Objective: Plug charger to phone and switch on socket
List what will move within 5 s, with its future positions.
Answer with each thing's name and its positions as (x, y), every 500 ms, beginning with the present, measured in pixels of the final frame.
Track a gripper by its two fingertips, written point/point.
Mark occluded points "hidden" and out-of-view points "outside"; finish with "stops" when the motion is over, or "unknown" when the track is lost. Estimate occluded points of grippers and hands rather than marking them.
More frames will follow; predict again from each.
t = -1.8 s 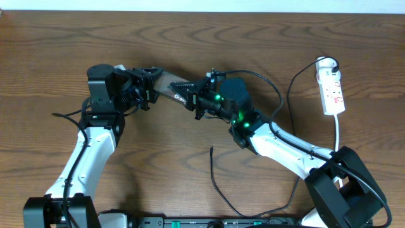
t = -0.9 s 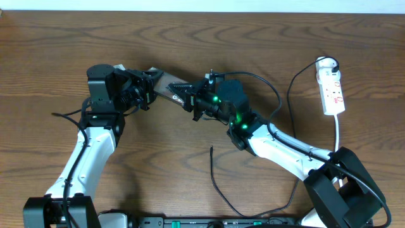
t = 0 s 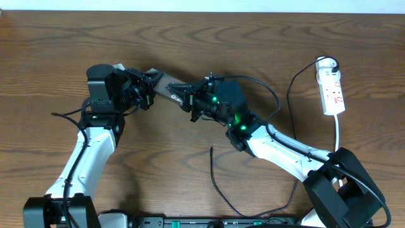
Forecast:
Galaxy smartphone: (167, 87) (167, 87) (167, 87) (139, 84) (131, 92) (123, 99) (115, 101) (111, 102) stops
robot's left gripper: (162, 75)/(162, 74) (162, 75)/(162, 74) (161, 76)/(161, 74) (128, 74)/(128, 73) (126, 78)/(126, 78) (118, 78)/(118, 78) (105, 81)/(105, 80) stops
robot's right gripper: (168, 88)/(168, 88) (168, 87)/(168, 90) (162, 79)/(164, 106) (172, 74)/(176, 98) (176, 80)/(187, 91) (205, 88)/(234, 97) (192, 135)/(223, 137) (193, 152)/(223, 156) (197, 157)/(221, 161) (203, 159)/(215, 161) (207, 158)/(213, 159)

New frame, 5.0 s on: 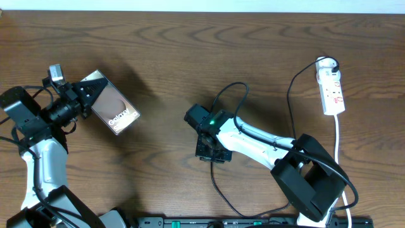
Galaxy smartphone: (111, 102) (111, 102) (111, 102) (111, 102) (111, 102) (111, 102) (112, 103) (116, 98) (120, 94) (124, 86) (132, 85)
black charger cable: (299, 176) (299, 176) (299, 175) (279, 162) (259, 151) (262, 149) (271, 172) (265, 175) (259, 177) stops
robot's left gripper: (106, 81)/(106, 81) (106, 81)/(106, 81) (106, 81)/(106, 81) (106, 81)/(106, 81) (106, 81)/(106, 81) (106, 81)/(106, 81) (108, 82)/(108, 82) (124, 80)/(124, 80) (120, 72)/(120, 72) (121, 64)/(121, 64) (135, 63)/(136, 63)
robot's right gripper: (207, 158)/(213, 159) (211, 157)/(211, 157) (215, 153)/(215, 153) (198, 123)/(198, 123) (169, 93)/(169, 93) (194, 95)/(194, 95) (180, 130)/(180, 130) (168, 141)/(168, 141) (165, 137)/(165, 137) stops

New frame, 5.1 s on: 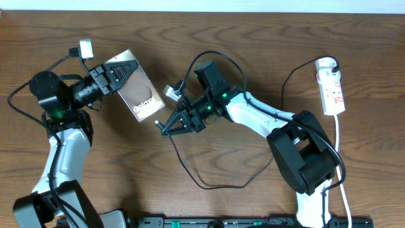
Galaxy smartphone: (134, 85) (132, 82) (130, 79) stops
black charger cable: (257, 175) (255, 172) (252, 169) (250, 165) stops
robot's left gripper: (135, 63)/(136, 63) (135, 62)/(135, 62) (131, 56)/(131, 56) (124, 55)/(124, 54) (124, 55)/(124, 54) (124, 55)/(124, 55) (124, 55)/(124, 55) (124, 55)/(124, 55) (124, 55)/(124, 55) (127, 56)/(127, 56) (128, 56)/(129, 56)
robot's right gripper: (163, 133)/(163, 133) (160, 129)/(160, 129) (158, 125)/(158, 125) (156, 120)/(156, 120) stops

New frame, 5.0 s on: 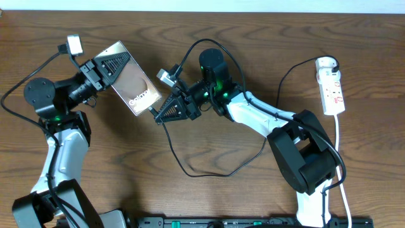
Galaxy smartphone: (128, 78) (127, 77) (125, 74) (124, 71) (121, 71) (116, 70) (116, 70) (116, 70) (117, 71) stops
robot's left gripper: (128, 56)/(129, 56) (128, 55)/(128, 55) (124, 51)/(124, 51) (122, 48)/(122, 48) (117, 48)/(117, 48) (111, 47)/(111, 47) (110, 47)/(110, 47) (111, 47)/(111, 47) (112, 48)/(112, 48) (117, 48)/(117, 48) (117, 48)/(117, 48)
robot's right gripper: (156, 119)/(156, 119) (156, 118)/(156, 118) (154, 115)/(154, 115) (153, 112)/(153, 112) (153, 106)/(153, 106) (153, 107)/(153, 107) (152, 108)/(152, 108) stops

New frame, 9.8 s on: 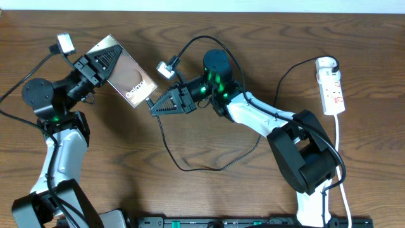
Galaxy smartphone: (122, 71) (123, 74) (124, 78) (116, 83) (110, 93) (118, 113) (119, 131) (118, 137) (119, 139) (124, 137) (131, 133)
black charger cable: (244, 156) (244, 157) (244, 158) (241, 159) (238, 161) (244, 172) (251, 176) (251, 178) (253, 180) (255, 180) (257, 180)
robot's left gripper: (121, 49)/(121, 49) (124, 52)/(124, 52) (130, 58)/(130, 58) (109, 59)/(109, 58) (108, 73)/(108, 72) (118, 98)/(118, 98) (113, 122)/(113, 121) (111, 129)/(111, 128) (111, 131)/(112, 130) (111, 134)/(114, 127) (111, 136)/(115, 124)
robot's right gripper: (152, 111)/(152, 111) (153, 113)/(153, 113) (150, 112)/(148, 108) (153, 108)/(151, 100) (159, 101)/(157, 94) (166, 94)/(164, 87) stops

